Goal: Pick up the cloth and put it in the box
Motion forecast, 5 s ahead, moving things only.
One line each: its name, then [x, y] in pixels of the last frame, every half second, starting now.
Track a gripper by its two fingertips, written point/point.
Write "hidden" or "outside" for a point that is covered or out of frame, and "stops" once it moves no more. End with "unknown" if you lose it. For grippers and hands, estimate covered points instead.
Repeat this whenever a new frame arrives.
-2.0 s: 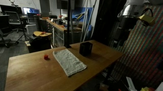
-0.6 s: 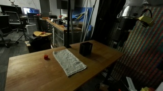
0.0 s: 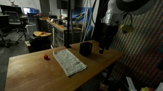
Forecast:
white cloth: [69, 62] [69, 62] [69, 62] [69, 62] [69, 62] [69, 62] [69, 62] [70, 62] [70, 62] [70, 62] [70, 59]
gripper: [107, 49]/[102, 53] [91, 47]/[84, 50] [80, 45]/[74, 47] [69, 47]/[61, 50] [63, 47]/[56, 51] [67, 51]/[61, 54] [68, 55]/[63, 59] [70, 57]/[65, 61] [69, 59]/[67, 61] [68, 60]/[68, 60] [69, 53]/[69, 53]

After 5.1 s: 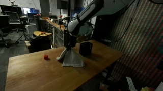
white cloth: [71, 58] [72, 48] [78, 42] [83, 40] [85, 40] [84, 42] [84, 44] [84, 46] [83, 47] [83, 48] [82, 48]
gripper: [70, 51]/[70, 51] [74, 40]/[74, 40] [79, 34]/[79, 34] [86, 32]/[86, 32] [87, 32]/[87, 32] [87, 36]/[87, 36] [88, 39]/[88, 39] [88, 42]/[88, 42] [87, 46]/[87, 46] [86, 47]/[86, 47] [85, 49]/[85, 49]

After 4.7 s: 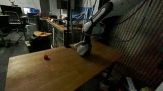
gripper: [85, 48]/[85, 48] [85, 49]/[85, 49] [85, 50]/[85, 50] [85, 49]/[83, 49] [86, 45]/[82, 47] [87, 43]/[81, 45] [87, 40]/[82, 42] [89, 39]/[83, 40] [92, 43]/[85, 43] [90, 46]/[83, 46] [87, 48]/[79, 48]

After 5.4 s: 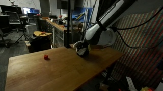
gripper: [85, 50]/[78, 51] [83, 50]/[76, 51] [84, 53]/[77, 53] [85, 54]/[79, 55] [84, 52]/[77, 51] [84, 49]/[77, 49] [83, 49]/[78, 49] [82, 49]/[78, 49] [82, 49]/[78, 49] [82, 49]/[78, 48] [83, 46]/[79, 46]

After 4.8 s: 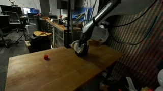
white cloth: [79, 46] [79, 46] [78, 46] [78, 46] [78, 46] [78, 46] [78, 46] [78, 46] [78, 46] [78, 44] [79, 43]
gripper: [83, 47]/[79, 47] [84, 46]/[80, 45] [85, 48]/[81, 48] [86, 48]/[80, 48] [86, 50]/[79, 49] [85, 50]/[78, 50] [84, 49]/[77, 49] [81, 51]/[79, 50] [80, 49]/[79, 49] [80, 44]/[80, 44] [82, 42]/[81, 42]

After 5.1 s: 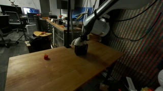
gripper: [82, 42]/[81, 42] [81, 42]/[81, 42] [81, 42]/[81, 42] [82, 42]/[81, 42] [80, 44]/[79, 44] [80, 44]/[79, 44] [80, 43]/[77, 43] [85, 40]/[78, 41] [86, 40]/[80, 41] [82, 38]/[80, 38] [81, 36]/[81, 36]

